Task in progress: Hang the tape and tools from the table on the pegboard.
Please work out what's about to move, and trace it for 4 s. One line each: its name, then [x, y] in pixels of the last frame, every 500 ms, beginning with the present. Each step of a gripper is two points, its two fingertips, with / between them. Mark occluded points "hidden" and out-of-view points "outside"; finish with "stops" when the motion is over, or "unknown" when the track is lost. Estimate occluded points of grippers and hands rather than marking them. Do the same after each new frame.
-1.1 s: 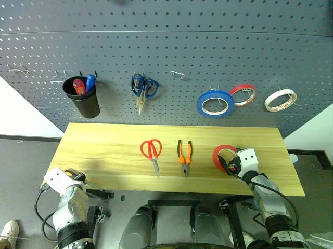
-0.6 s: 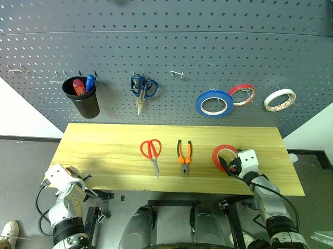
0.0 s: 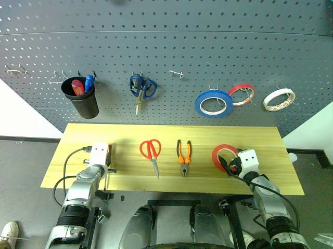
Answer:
orange and black screwdriver: [108, 162] [111, 162] [114, 162] stops
left gripper: [105, 154]/[111, 155] [106, 153]/[115, 155] [106, 152]/[119, 156] [101, 150]/[118, 157] [105, 153]/[123, 160] [112, 154]/[128, 161] [106, 152]/[123, 158] [103, 151]/[120, 157] [103, 151]/[119, 157]

